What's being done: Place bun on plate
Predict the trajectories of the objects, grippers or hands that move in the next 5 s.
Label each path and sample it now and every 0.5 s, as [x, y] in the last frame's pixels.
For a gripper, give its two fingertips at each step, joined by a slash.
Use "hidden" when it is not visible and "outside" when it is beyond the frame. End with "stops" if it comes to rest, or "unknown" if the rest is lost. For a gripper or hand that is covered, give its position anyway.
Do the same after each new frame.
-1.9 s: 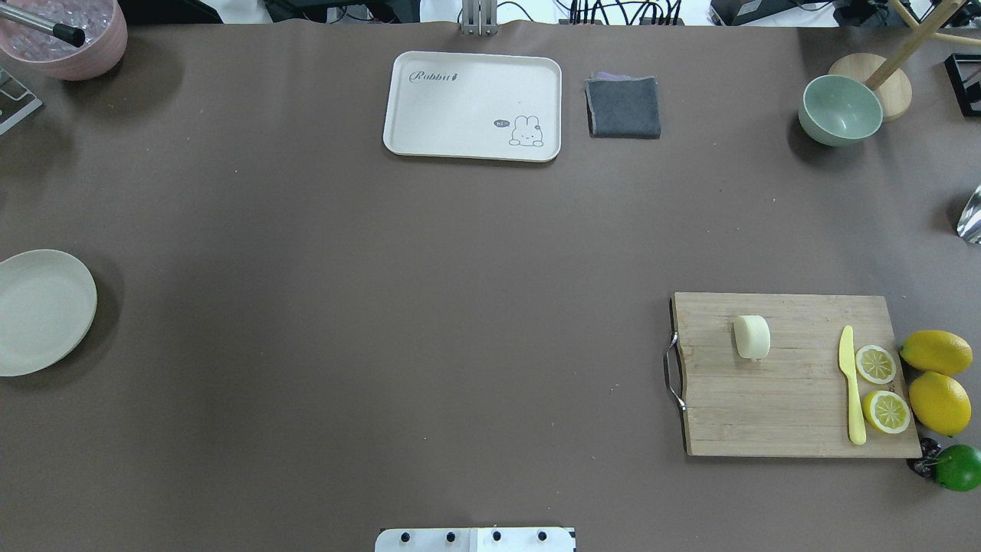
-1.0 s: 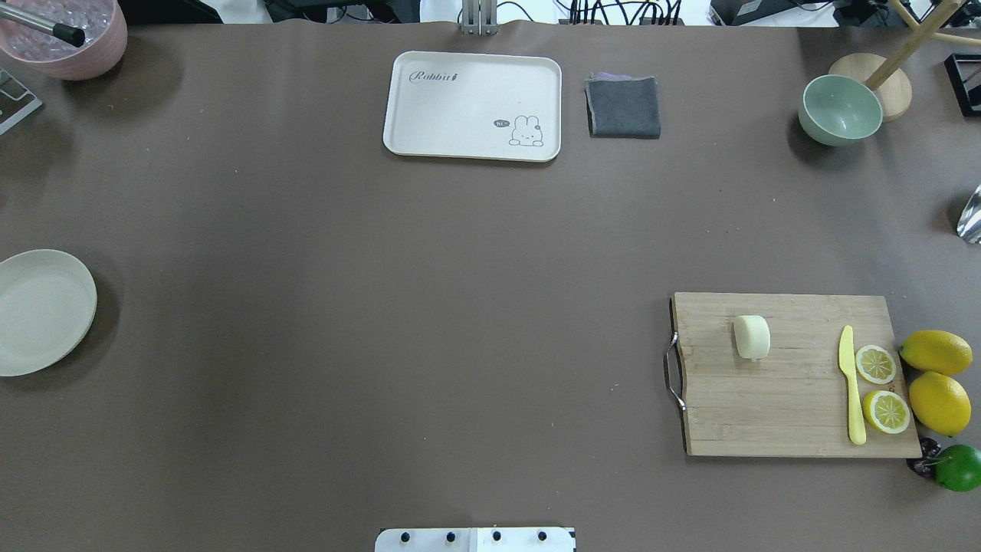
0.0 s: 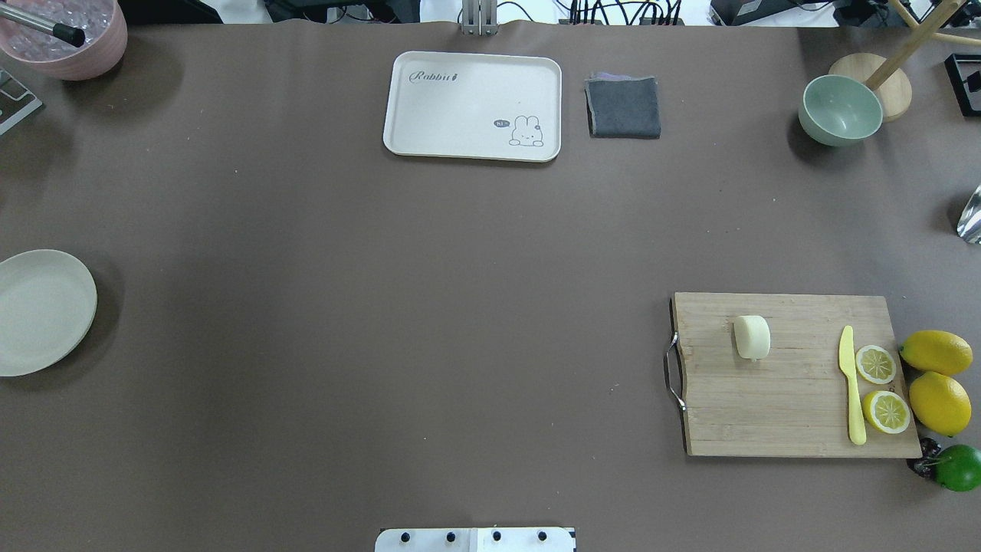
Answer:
round cream plate: [32, 313] [32, 313] [32, 313] [32, 313] [32, 313] [32, 313] [33, 313] [34, 314] [36, 313] [45, 293] [65, 238]
robot's left gripper: outside outside outside outside outside outside outside outside/[8, 295] outside/[0, 290] outside outside
robot's right gripper: [969, 86]/outside [965, 79]/outside [924, 68]/outside [911, 63]/[970, 51] [912, 66]/[971, 53] [913, 66]/[972, 54] [914, 67]/[973, 54] [913, 66]/[973, 53] stops

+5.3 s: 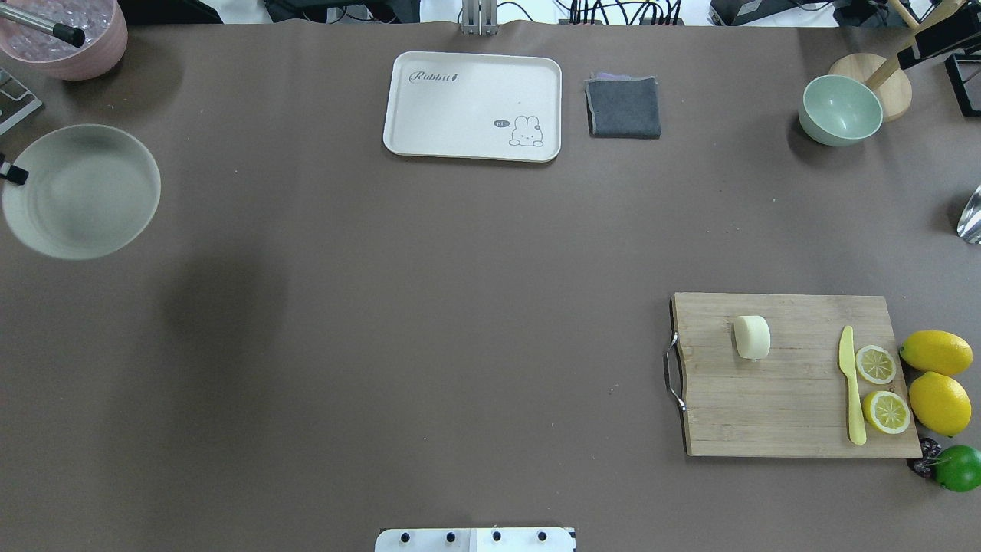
round cream plate: [81, 192] [230, 168] [375, 216] [458, 268] [493, 289] stops
robot's left gripper: [24, 180]/[26, 180] [170, 158]/[172, 158] [317, 210]/[320, 210] [396, 265]/[399, 265] [432, 283]/[435, 283] [417, 266]/[452, 268] [346, 207]/[396, 212] [236, 161]/[281, 177] [181, 129]/[224, 147] [175, 113]/[219, 134] [173, 102]/[218, 126]
robot's right gripper: [900, 63]/[958, 49] [886, 67]/[944, 52] [883, 68]/[940, 53] [883, 71]/[940, 56] [883, 73]/[940, 59] [882, 70]/[939, 56] [867, 76]/[923, 62] [791, 122]/[847, 115] [745, 209]/[800, 199] [736, 284]/[791, 275] [722, 314]/[779, 308]

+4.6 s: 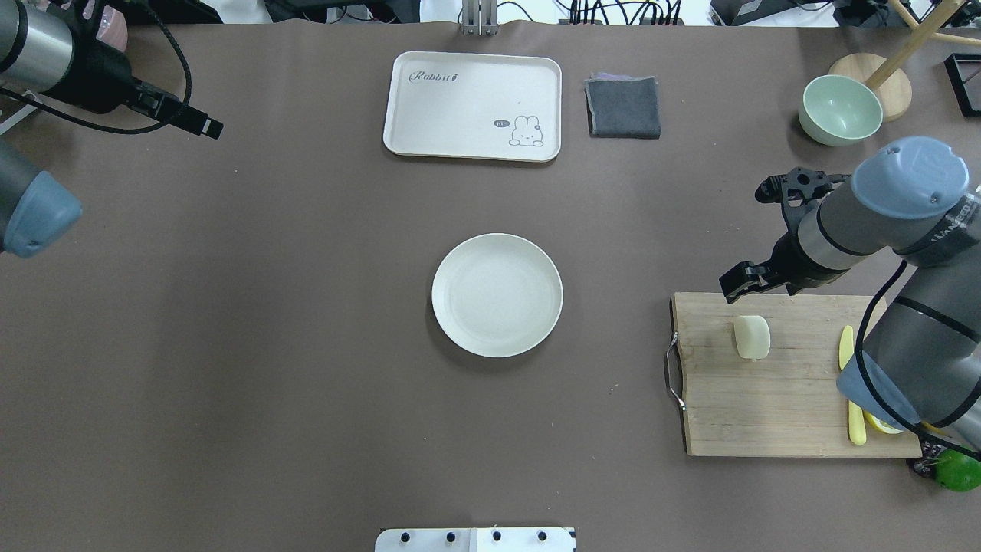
white steamed bun: [751, 336] [751, 336] [751, 336] [745, 336] [692, 285] [629, 259] [572, 260] [515, 260] [489, 261] stops
robot's left gripper: [175, 109]/[219, 131] [173, 101]/[218, 124] [169, 98]/[215, 121] [166, 98]/[213, 121] [166, 95]/[213, 118] [171, 101]/[217, 123] [173, 106]/[219, 128] [170, 111]/[217, 131] [160, 106]/[208, 124] [149, 97]/[198, 115] [48, 66]/[103, 77]
robot's right gripper: [728, 297]/[784, 289] [724, 319]/[781, 312] [730, 333]/[772, 327] [738, 331]/[747, 331] [698, 289]/[706, 288] [608, 226]/[613, 225] [530, 242]/[535, 241] [486, 259]/[493, 257] [464, 267]/[512, 248] [473, 249]/[525, 230] [560, 168]/[611, 155]

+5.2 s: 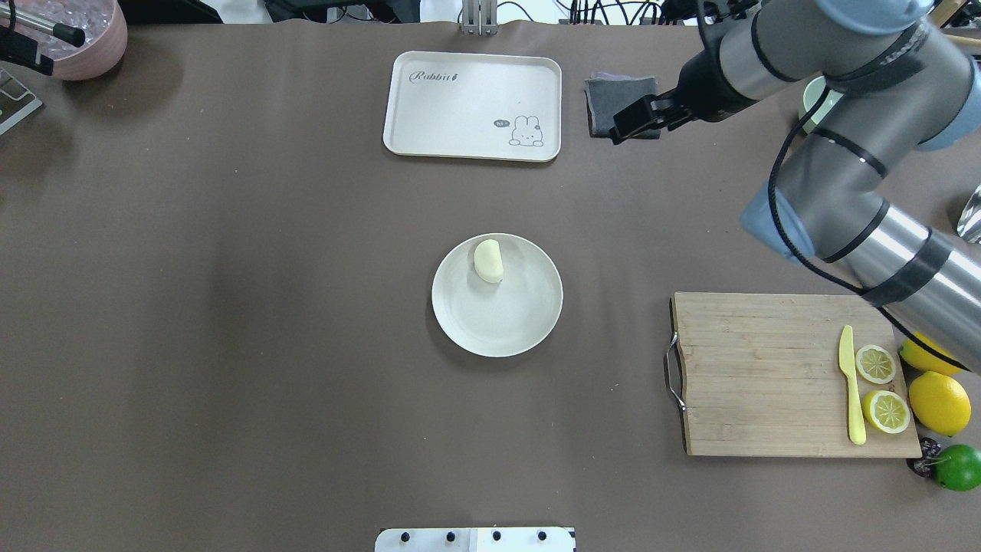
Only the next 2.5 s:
robot's left gripper: outside/[49, 67] outside outside outside outside outside
robot's right gripper: [613, 139]/[664, 127] [755, 108]/[808, 98] [869, 114]/[926, 108] [944, 113]/outside [973, 113]/outside [975, 116]/outside

